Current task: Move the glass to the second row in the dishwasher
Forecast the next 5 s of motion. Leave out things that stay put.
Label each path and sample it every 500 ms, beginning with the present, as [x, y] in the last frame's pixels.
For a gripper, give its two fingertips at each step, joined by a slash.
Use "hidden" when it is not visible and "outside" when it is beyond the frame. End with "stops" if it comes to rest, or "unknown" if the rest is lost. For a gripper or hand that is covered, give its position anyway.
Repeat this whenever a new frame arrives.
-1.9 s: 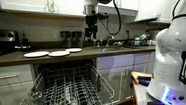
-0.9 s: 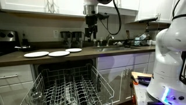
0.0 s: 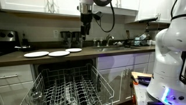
gripper: [88, 35]/[84, 40] [74, 34]/[71, 38] [61, 41]/[59, 44] [55, 50]/[55, 53] [51, 57]/[52, 60] [50, 58]/[50, 62] [50, 61]/[50, 65] [46, 70]/[46, 74] [42, 77]/[42, 80] [37, 82]/[35, 87] [39, 85]/[35, 93]

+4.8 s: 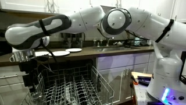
clear drinking glass: [38, 100] [38, 100] [38, 100] [38, 100] [38, 100] [38, 100] [38, 100] [39, 100] [39, 100] [40, 98] [40, 96]
gripper: [37, 84]/[33, 91] [41, 87]/[38, 95] [42, 89]/[38, 97] [42, 91]/[38, 100] [41, 93]/[36, 103] [42, 94]/[37, 104] [42, 94]/[38, 104] [41, 95]/outside [41, 95]/outside [41, 94]/[37, 104] [41, 91]/[37, 100]

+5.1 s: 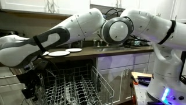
clear drinking glass: [40, 96] [40, 94] [43, 92] [44, 91] [46, 90] [47, 93] [48, 94] [51, 94] [57, 93] [62, 95] [64, 95]
gripper: [41, 90]/[36, 100] [40, 87]/[36, 96] [43, 84]/[39, 92] [42, 81]/[38, 91] [47, 81]/[43, 91] [47, 84]/[44, 95] [48, 86]/[44, 97] [51, 85]/[47, 97] [58, 84]/[53, 96] [64, 87]/[60, 99] [65, 88]/[61, 100]

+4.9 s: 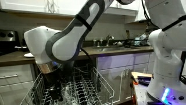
clear drinking glass: [64, 95] [64, 95] [65, 95] [66, 94] [68, 95] [68, 94] [68, 95] stops
gripper: [65, 88]/[61, 100] [65, 87]/[61, 99] [66, 87]/[62, 99] [67, 86]/[63, 98] [67, 87]/[64, 98] [67, 85]/[65, 96] [67, 86]/[65, 96] [68, 86]/[65, 97] [69, 87]/[66, 98] stops

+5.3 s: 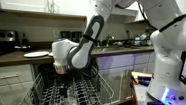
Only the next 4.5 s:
clear drinking glass: [69, 96] [69, 96] [69, 96] [69, 97] [69, 100] [69, 102] stops
gripper: [70, 87]/[66, 97] [70, 88]/[66, 97] [70, 88]/[66, 97] [70, 88]/[65, 98] [67, 91]/[61, 102] [66, 92]/[60, 103] [66, 92]/[60, 104] [71, 88]/[66, 100] [72, 84]/[68, 96] [75, 83]/[71, 96]

